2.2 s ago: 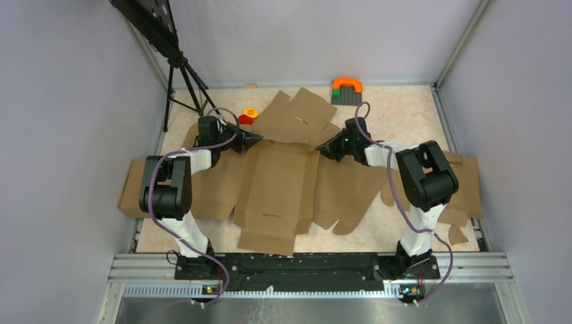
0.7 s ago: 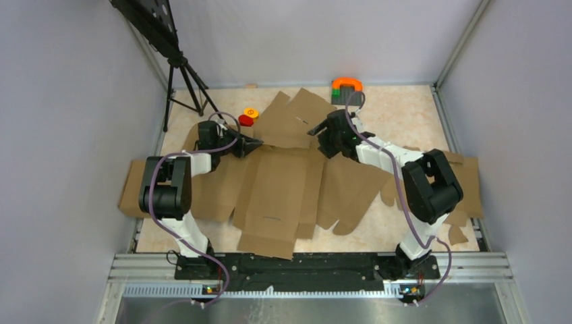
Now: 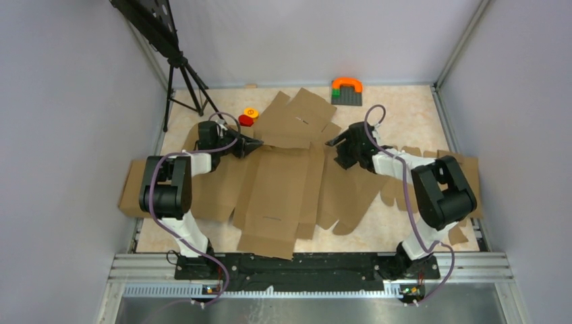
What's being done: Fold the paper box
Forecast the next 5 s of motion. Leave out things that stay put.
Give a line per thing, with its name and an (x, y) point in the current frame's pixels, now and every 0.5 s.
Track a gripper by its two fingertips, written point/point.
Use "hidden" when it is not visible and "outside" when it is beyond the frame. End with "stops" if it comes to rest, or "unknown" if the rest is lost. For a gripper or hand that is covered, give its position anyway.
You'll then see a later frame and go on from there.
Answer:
robot's right gripper: (327, 144)/(334, 157) (318, 147)/(322, 154) (317, 149)/(318, 152) (310, 149)/(313, 153) (309, 142)/(314, 153) (311, 146)/(313, 151) (310, 149)/(311, 150) (313, 146)/(315, 152) (312, 138)/(317, 157) (306, 140)/(309, 148) (306, 143)/(308, 146)

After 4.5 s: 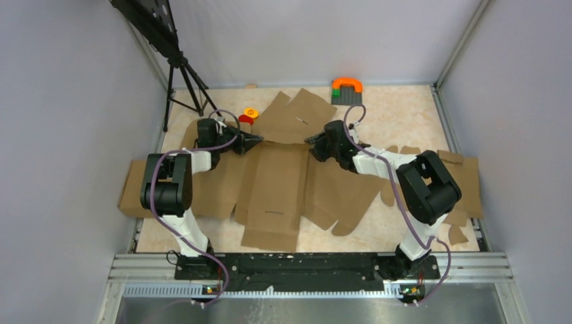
robot's left gripper: (263, 137)/(263, 137) (263, 141)/(263, 140) (261, 138)/(266, 130) (250, 141)/(258, 133) (257, 138)/(263, 132) (265, 138)/(267, 135) (259, 143)/(271, 131) (224, 136)/(238, 126) (169, 146)/(186, 132) (172, 149)/(191, 136) (188, 147)/(193, 142)

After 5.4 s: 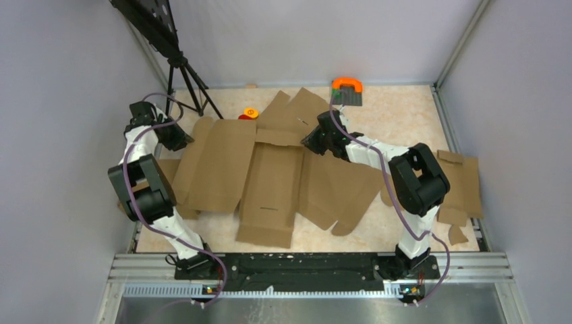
robot's right gripper: (303, 142)/(305, 144) (301, 143)/(306, 146) (302, 143)/(305, 145) (300, 142)/(303, 144) (300, 142)/(303, 143) (300, 142)/(304, 143) (299, 142)/(303, 143) (296, 144)/(304, 145) (294, 140)/(306, 143) (293, 136)/(306, 140) (298, 130)/(309, 144)

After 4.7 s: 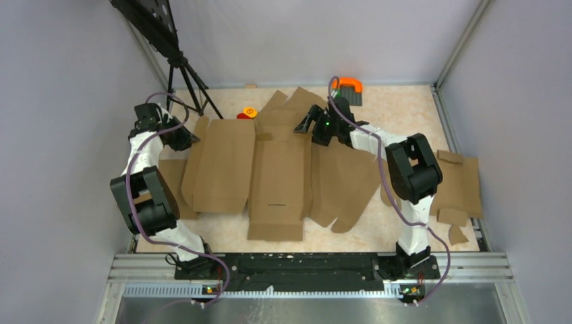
unfolded cardboard box blank: (250, 173) (253, 173) (255, 172) (257, 178) (261, 187) (267, 188) (274, 189) (278, 190) stops
robot's left gripper: (197, 142)/(199, 140) (198, 141)/(200, 139) (200, 142)/(202, 140) (203, 141)/(204, 140) (208, 148)/(209, 146) (213, 151)/(213, 151) (215, 152)/(215, 152) stops
robot's right gripper: (295, 131)/(309, 139) (299, 128)/(309, 143) (303, 126)/(311, 142) (301, 120)/(314, 133) (302, 150)/(319, 158) (309, 156)/(329, 160) (319, 150)/(339, 153) (331, 144)/(351, 150) (336, 151)/(354, 158) (337, 162)/(355, 168) (328, 174)/(334, 175)

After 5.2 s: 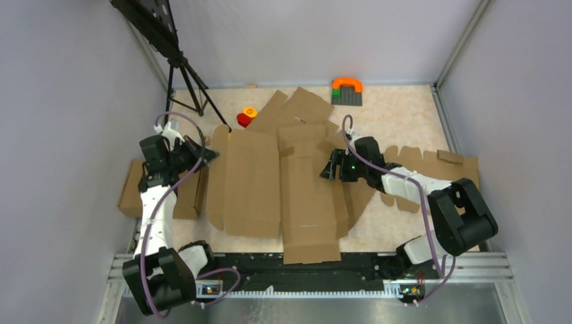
unfolded cardboard box blank: (279, 188) (282, 185) (282, 182) (282, 180) (282, 178) (283, 175) (284, 177) (281, 184) (279, 185) (276, 186) (271, 188)
robot's left gripper: (218, 153)/(218, 153) (221, 153)/(221, 153) (222, 154)/(222, 154) (223, 154)/(223, 154) (223, 155)/(223, 155) (222, 155)/(222, 155) (223, 157)/(223, 157) (224, 157)/(224, 157) (227, 155)/(227, 155) (226, 155)/(226, 155) (208, 159)/(208, 159)
robot's right gripper: (321, 174)/(335, 175) (324, 159)/(340, 166) (329, 144)/(336, 156) (332, 150)/(332, 150) (328, 145)/(328, 145) (328, 141)/(328, 141) (327, 147)/(329, 149) (328, 155)/(330, 158) (338, 169)/(342, 172) (343, 176)/(345, 176) (331, 181)/(331, 181)

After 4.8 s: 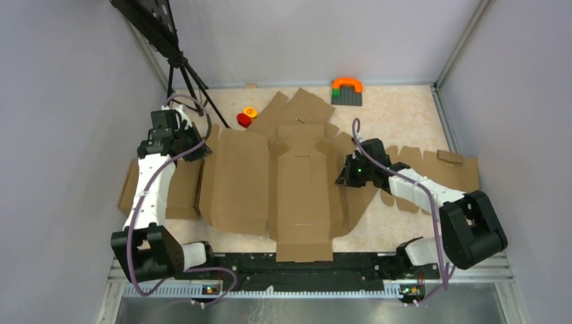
unfolded cardboard box blank: (274, 187) (266, 190) (257, 192) (256, 192) (256, 192) (256, 192) (256, 192) (253, 193) stops
robot's left gripper: (210, 152)/(210, 152) (204, 165)/(204, 165) (198, 169)/(202, 167) (186, 172)/(205, 165) (182, 150)/(207, 143) (243, 134)/(261, 133) (266, 115)/(280, 117) (278, 127)/(285, 130) (280, 133)/(283, 134) (283, 131)/(283, 131) (285, 134)/(286, 134)
robot's right gripper: (336, 182)/(336, 182) (322, 180)/(322, 180) (313, 181)/(313, 181) (313, 181)/(313, 181) (314, 181)/(314, 181) (311, 181)/(311, 181) (311, 181)/(311, 181) (311, 182)/(311, 182) (311, 181)/(311, 181) (314, 179)/(314, 179) (316, 176)/(316, 176)

